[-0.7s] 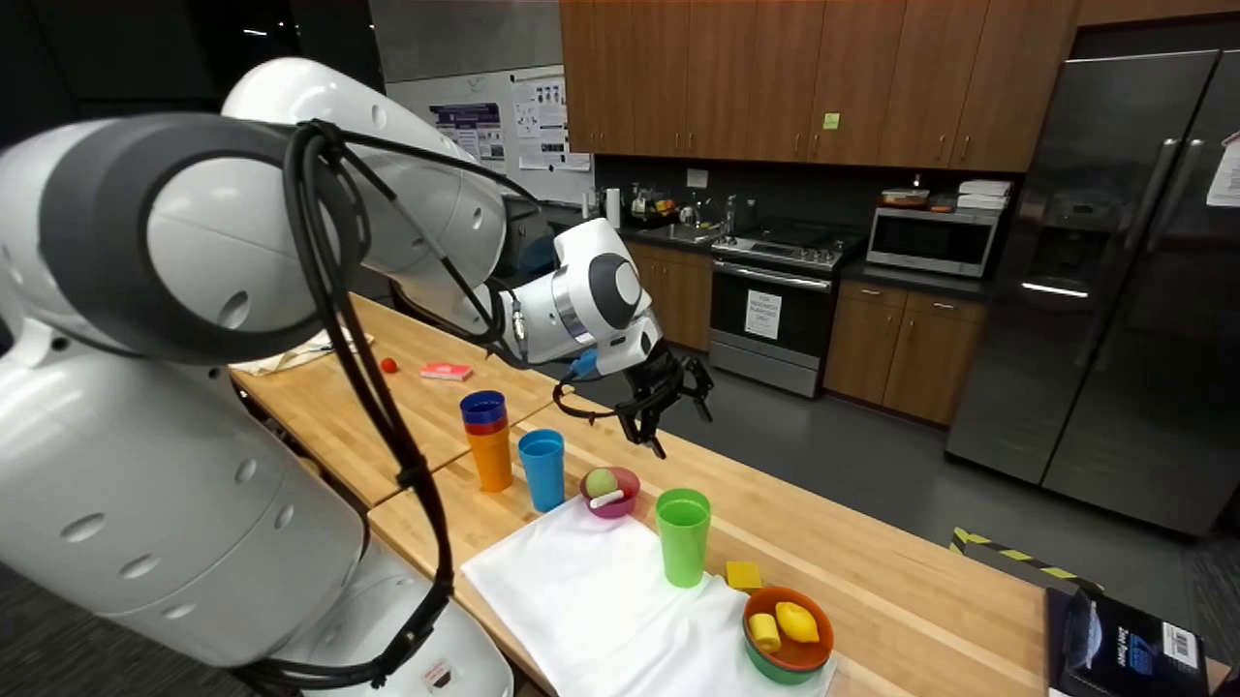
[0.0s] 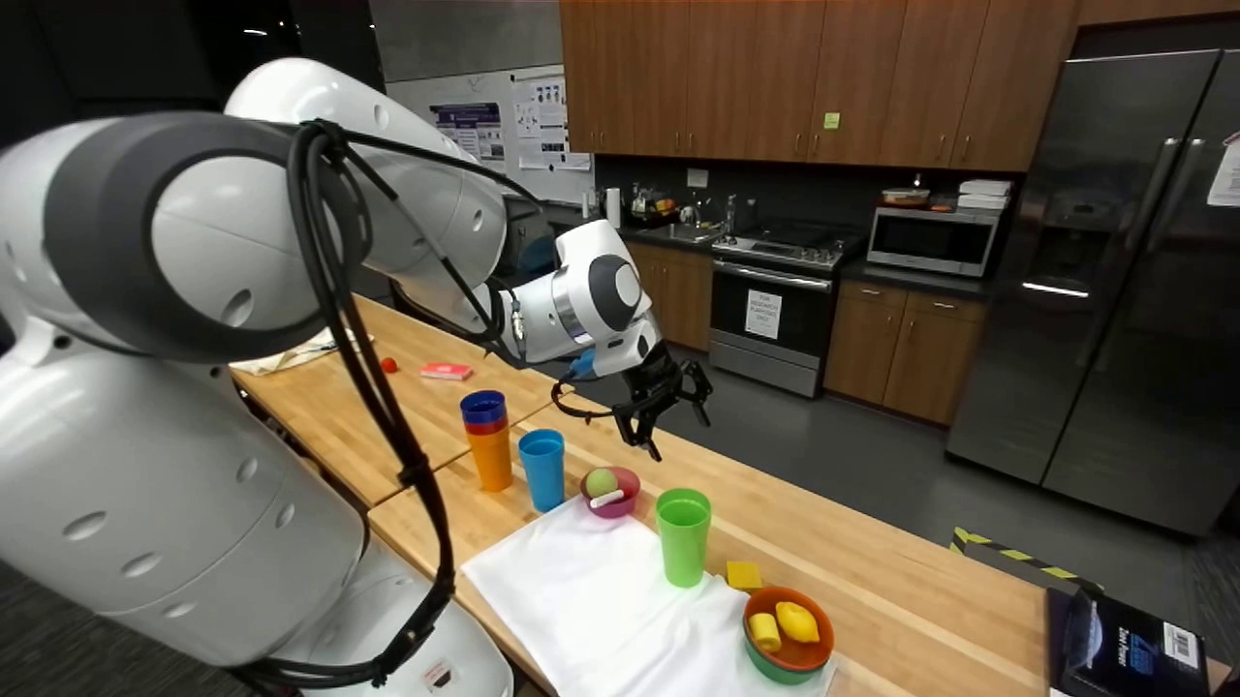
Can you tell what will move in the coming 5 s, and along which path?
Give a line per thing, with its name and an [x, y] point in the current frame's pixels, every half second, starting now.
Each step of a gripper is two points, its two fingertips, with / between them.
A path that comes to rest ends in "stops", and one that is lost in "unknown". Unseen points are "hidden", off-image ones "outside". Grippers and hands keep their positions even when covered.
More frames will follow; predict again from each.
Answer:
gripper: [661, 459]/[704, 427] [642, 464]/[697, 445] [658, 458]/[720, 456] [656, 459]/[718, 466] [656, 459]/[718, 466] [644, 463]/[703, 484] [620, 459]/[664, 504] [637, 421]/[661, 472] [677, 403]/[700, 450] [728, 424]/[760, 463] [744, 442]/[780, 473]

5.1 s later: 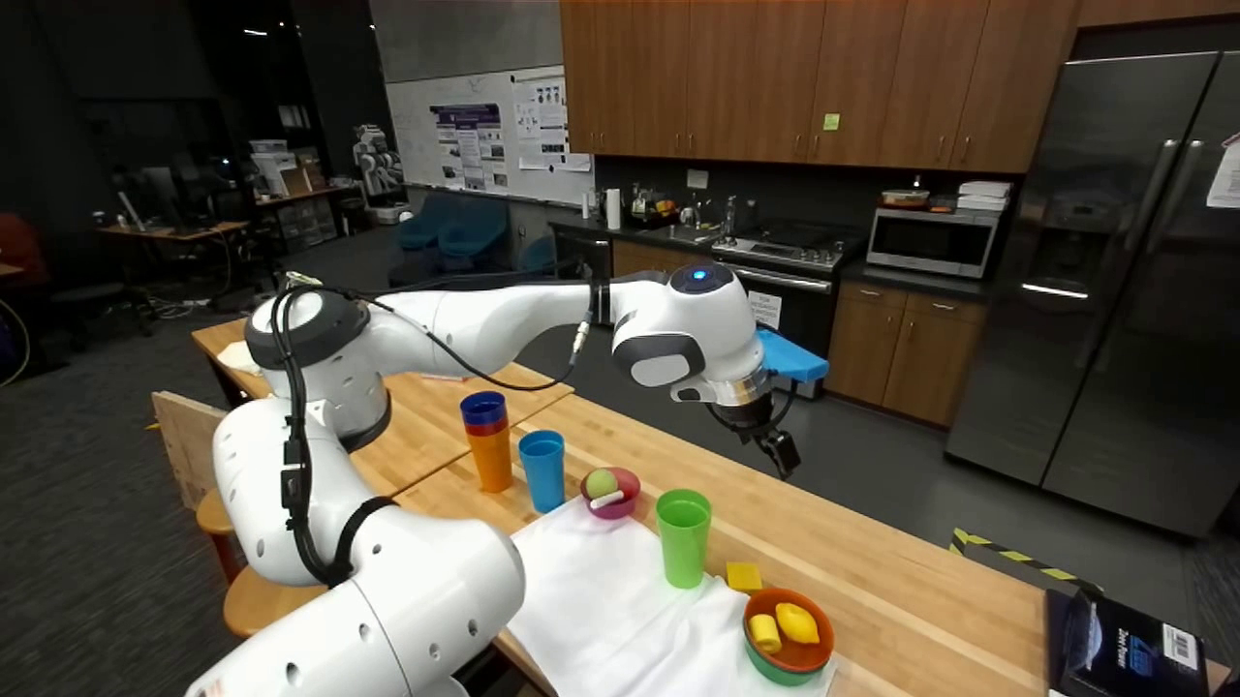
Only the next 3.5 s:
gripper: [745, 443]/[782, 474] [736, 453]/[776, 481] [733, 463]/[779, 489] [756, 477]/[807, 499] [775, 494]/[825, 512] [784, 533]/[828, 563] [770, 571]/[813, 601] [763, 564]/[805, 592]

